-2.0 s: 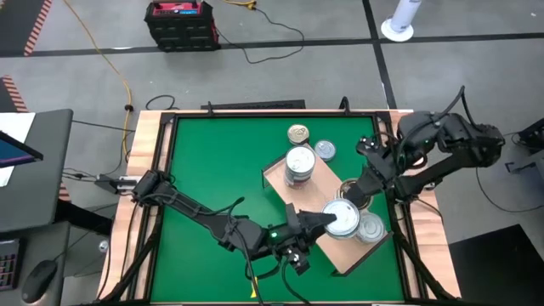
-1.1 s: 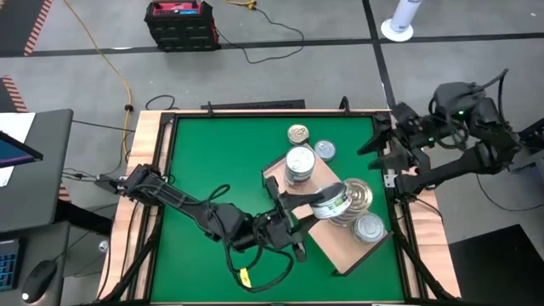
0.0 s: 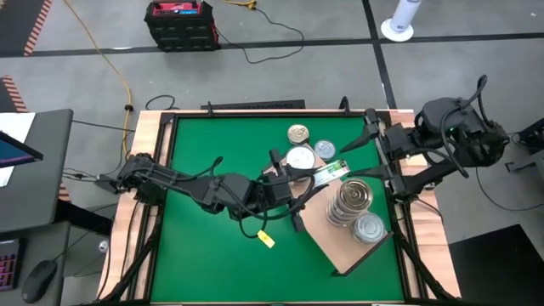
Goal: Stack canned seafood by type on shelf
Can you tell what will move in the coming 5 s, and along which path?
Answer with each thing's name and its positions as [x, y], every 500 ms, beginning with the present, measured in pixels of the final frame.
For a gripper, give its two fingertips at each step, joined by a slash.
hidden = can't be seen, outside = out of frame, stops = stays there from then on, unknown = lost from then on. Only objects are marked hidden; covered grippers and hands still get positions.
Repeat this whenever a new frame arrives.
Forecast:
silver can with green-white label: [330, 173] [332, 168] [334, 162] [344, 162] [389, 198] [405, 216] [391, 223] [381, 225] [372, 227] stops
robot's left gripper: [324, 170]/[328, 183] [325, 169]/[329, 182] [321, 162]/[327, 177] [307, 149]/[312, 163] [310, 163]/[319, 183] [297, 159]/[307, 180] [295, 162]/[304, 183] stops
robot's right gripper: [347, 175]/[339, 152] [338, 176]/[331, 154] [338, 173]/[333, 160] [352, 163]/[347, 153] [390, 192]/[383, 189] [403, 212]/[400, 208] [390, 218]/[389, 215] [382, 221]/[382, 219] [373, 222]/[373, 221] [374, 225]/[375, 222] [370, 226]/[372, 223]

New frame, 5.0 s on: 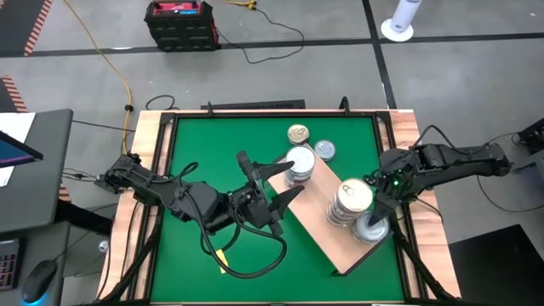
silver can with blue label: [325, 150] [325, 150] [325, 150] [325, 150] [325, 150] [325, 150] [325, 150] [325, 150] [325, 150] [335, 146] [335, 143]
robot's left gripper: [296, 163]/[304, 184] [296, 165]/[305, 186] [300, 172]/[307, 196] [295, 187]/[297, 210] [273, 172]/[279, 191] [244, 124]/[254, 132] [254, 112]/[261, 117] stops
robot's right gripper: [370, 226]/[372, 223] [378, 226]/[382, 225] [380, 221]/[387, 220] [372, 196]/[382, 192] [362, 162]/[376, 162] [346, 139]/[362, 137] [327, 139]/[340, 137] [330, 147]/[342, 145] [336, 150]/[342, 149] [348, 151]/[349, 151] [347, 139]/[349, 139]

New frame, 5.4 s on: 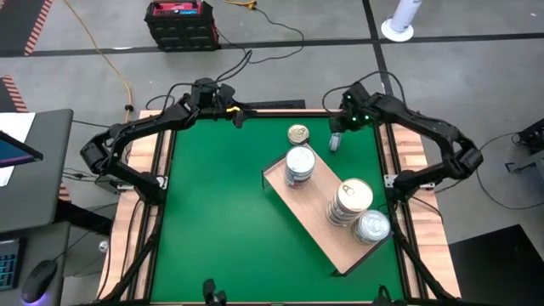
silver can with blue label: [335, 141] [330, 132] [325, 122] [319, 115] [314, 115] [308, 129] [303, 144] [298, 158] [298, 144] [299, 135] [297, 136]
robot's left gripper: [251, 107]/[257, 112] [253, 110]/[257, 116] [255, 112]/[260, 117] [273, 102]/[276, 107] [287, 98]/[290, 105] [290, 122]/[291, 132] [288, 133]/[293, 142] [287, 135]/[292, 144] [277, 123]/[282, 136] [279, 125]/[283, 144] [284, 125]/[286, 143]
robot's right gripper: [334, 129]/[343, 128] [326, 138]/[342, 136] [329, 137]/[335, 136] [320, 120]/[324, 113] [320, 123]/[319, 110] [311, 145]/[310, 133] [304, 167]/[300, 155] [304, 162]/[301, 151] [303, 150]/[302, 139] [306, 141]/[305, 130] [302, 142]/[302, 130]

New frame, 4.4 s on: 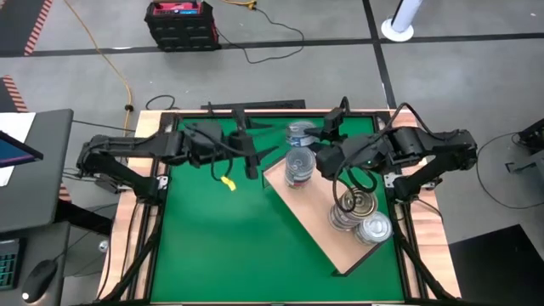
silver can with blue label: [300, 134] [297, 136] [297, 136] [297, 143] [297, 149] [304, 156] [305, 156] [304, 155] [303, 157] [299, 162] [303, 157]
robot's left gripper: [275, 125]/[279, 144] [283, 126]/[286, 144] [286, 131]/[287, 142] [286, 132]/[288, 142] [286, 139]/[286, 149] [297, 149]/[296, 159] [297, 149]/[296, 158] [296, 149]/[294, 157] [297, 148]/[295, 162] [292, 150]/[289, 165] [293, 142]/[291, 159]
robot's right gripper: [306, 142]/[306, 130] [303, 142]/[303, 130] [301, 142]/[301, 129] [299, 149]/[301, 128] [296, 137]/[305, 107] [315, 92]/[331, 65] [315, 94]/[330, 66] [314, 98]/[329, 70] [310, 102]/[324, 74] [311, 101]/[324, 74] [304, 119]/[314, 94]

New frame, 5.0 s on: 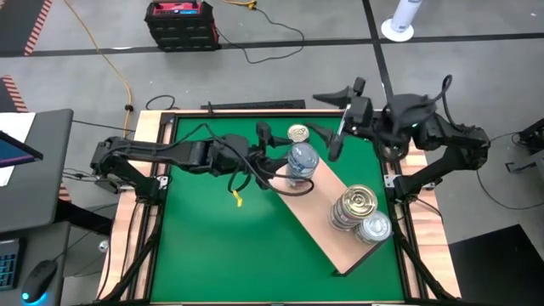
pink-blue can with gold lid: [298, 134] [298, 134] [298, 134] [298, 134] [298, 134] [298, 134] [298, 134] [298, 134] [281, 138] stops
robot's left gripper: [293, 142]/[291, 159] [290, 141]/[288, 157] [290, 138]/[289, 154] [286, 140]/[284, 155] [281, 126]/[282, 142] [281, 123]/[286, 131] [283, 125]/[290, 127] [281, 128]/[289, 132] [258, 134]/[264, 140] [260, 128]/[264, 133] [272, 120]/[284, 127]
robot's right gripper: [304, 119]/[314, 94] [309, 144]/[316, 121] [311, 158]/[316, 137] [309, 160]/[314, 139] [309, 150]/[315, 129] [320, 114]/[330, 98] [319, 106]/[327, 94] [314, 102]/[322, 91] stops

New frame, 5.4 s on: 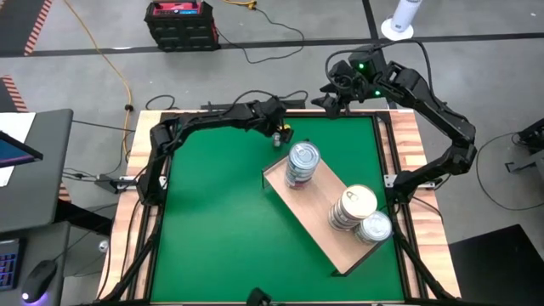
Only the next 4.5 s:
pink-blue can with gold lid: [277, 138] [278, 136] [278, 135] [280, 114] [286, 99] [288, 107] [283, 110] [286, 114] [292, 113] [312, 124]
robot's left gripper: [273, 130]/[287, 136] [270, 132]/[284, 138] [269, 130]/[278, 137] [276, 120]/[280, 127] [284, 93]/[288, 105] [287, 99]/[289, 113] [284, 105]/[285, 119] [287, 110]/[287, 125] [280, 100]/[283, 122] [273, 115]/[273, 140]
robot's right gripper: [312, 101]/[320, 90] [311, 102]/[319, 91] [311, 103]/[319, 91] [315, 111]/[320, 97] [318, 104]/[321, 87] [309, 116]/[311, 90] [295, 120]/[296, 92] [289, 123]/[289, 96] [295, 118]/[294, 100] [321, 135]/[318, 116]

